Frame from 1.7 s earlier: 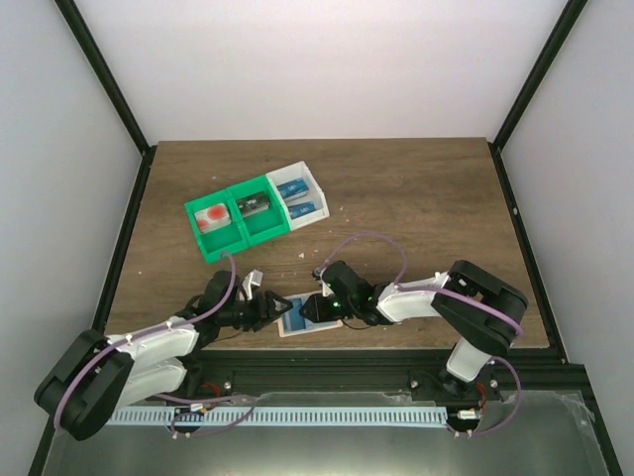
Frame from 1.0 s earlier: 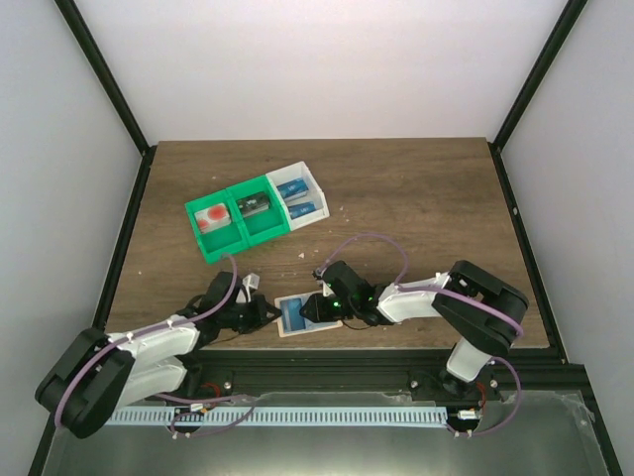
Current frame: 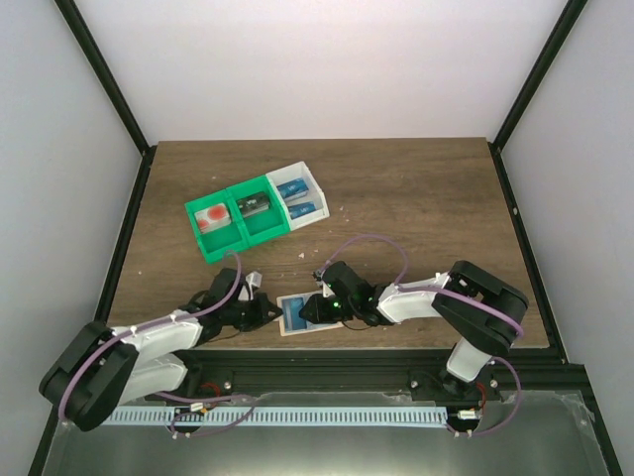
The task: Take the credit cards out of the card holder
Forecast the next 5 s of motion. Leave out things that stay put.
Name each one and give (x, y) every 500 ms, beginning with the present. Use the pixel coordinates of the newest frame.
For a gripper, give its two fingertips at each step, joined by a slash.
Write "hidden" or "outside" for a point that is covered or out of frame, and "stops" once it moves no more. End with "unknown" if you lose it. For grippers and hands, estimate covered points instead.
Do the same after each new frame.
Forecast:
blue credit card: (296, 313) (296, 313) (296, 313) (297, 313) (297, 313) (300, 312) (302, 312) (305, 311) (308, 311) stops
robot's right gripper: (300, 315)/(305, 315) (299, 315)/(306, 315) (298, 315)/(306, 315) (299, 314)/(307, 315) (300, 314)/(307, 314) (301, 313)/(307, 313) (306, 312)/(307, 312) (312, 310)/(312, 310) (317, 311)/(317, 311) (315, 314)/(315, 314) (320, 315)/(320, 315)

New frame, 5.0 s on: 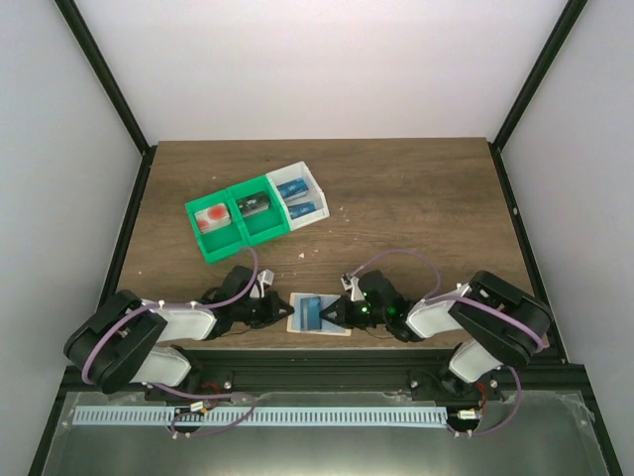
blue credit card: (312, 313) (318, 313) (321, 312) (322, 311) (321, 312) (320, 311) (326, 292) (332, 273) (315, 263) (308, 282) (308, 280)
robot's left gripper: (293, 310)/(293, 310) (293, 310)/(293, 310) (287, 310)/(290, 308) (300, 314)/(302, 313) (310, 316)/(310, 316) (310, 315)/(310, 315) (303, 314)/(311, 310) (306, 300)/(315, 290) (301, 286)/(302, 273) (306, 287)/(306, 277) (304, 287)/(304, 287)
robot's right gripper: (320, 315)/(320, 315) (325, 313)/(325, 313) (329, 312)/(329, 312) (329, 313)/(329, 313) (327, 314)/(329, 315) (325, 314)/(325, 314) (335, 305)/(336, 305) (337, 278)/(338, 278) (327, 272)/(327, 272) (317, 286)/(317, 286) (318, 288)/(318, 286)

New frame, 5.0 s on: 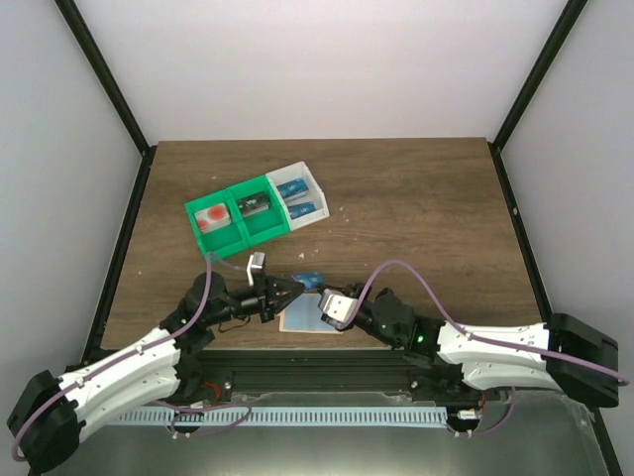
blue credit card: (308, 280) (312, 274) (311, 271) (310, 271) (309, 274) (309, 276) (312, 276) (314, 252) (306, 224) (300, 207) (293, 191)
robot's left gripper: (304, 287)/(304, 287) (303, 289)/(303, 289) (301, 287)/(301, 287) (299, 288)/(299, 288) (299, 292)/(299, 292) (299, 294)/(299, 294) (299, 295)/(299, 295) (291, 290)/(301, 289) (260, 261)/(281, 263) (240, 259)/(266, 263) (236, 259)/(261, 264)
robot's right gripper: (318, 288)/(318, 286) (318, 293)/(326, 278) (334, 286)/(352, 269) (335, 270)/(345, 266) (330, 277)/(335, 276) (328, 278)/(332, 277) (332, 280)/(332, 280) (334, 262)/(334, 262) (320, 214)/(320, 214) (315, 191)/(315, 191) (306, 186)/(306, 186)

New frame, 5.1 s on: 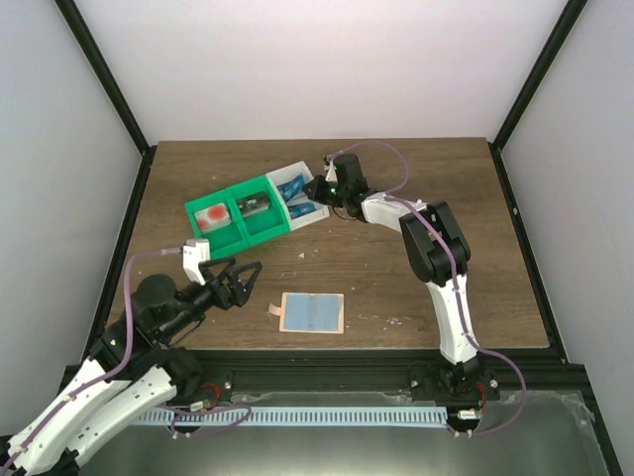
robot's left gripper: (235, 259)/(260, 264) (235, 259)/(260, 265) (235, 259)/(260, 265) (235, 259)/(260, 265) (236, 259)/(262, 265) (239, 260)/(266, 266) (265, 277)/(285, 277) (284, 310)/(303, 306) (289, 311)/(306, 306) (293, 310)/(309, 304) (279, 283)/(301, 278)
robot's right gripper: (304, 188)/(304, 188) (301, 183)/(301, 183) (299, 185)/(300, 185) (298, 179)/(302, 180) (293, 168)/(303, 172) (286, 163)/(311, 171) (319, 194)/(346, 197) (347, 289)/(358, 291) (334, 309)/(341, 311) (329, 308)/(336, 310) (332, 290)/(346, 291)

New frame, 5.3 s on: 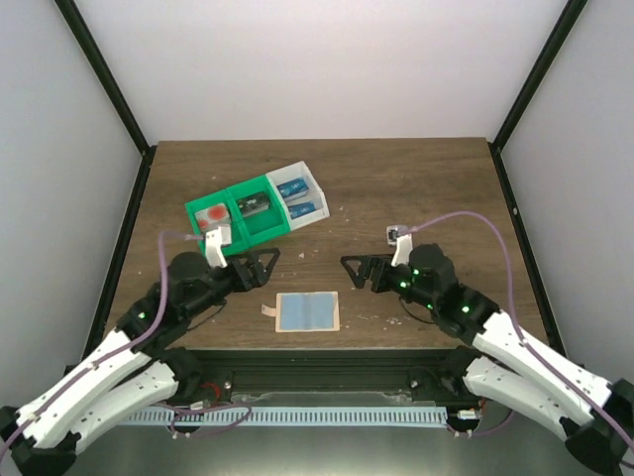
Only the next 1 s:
robot's left gripper: (254, 255)/(278, 251) (233, 249)/(255, 249) (236, 254)/(258, 254)
robot's right gripper: (342, 260)/(369, 258) (363, 253)/(391, 253) (363, 254)/(391, 254)

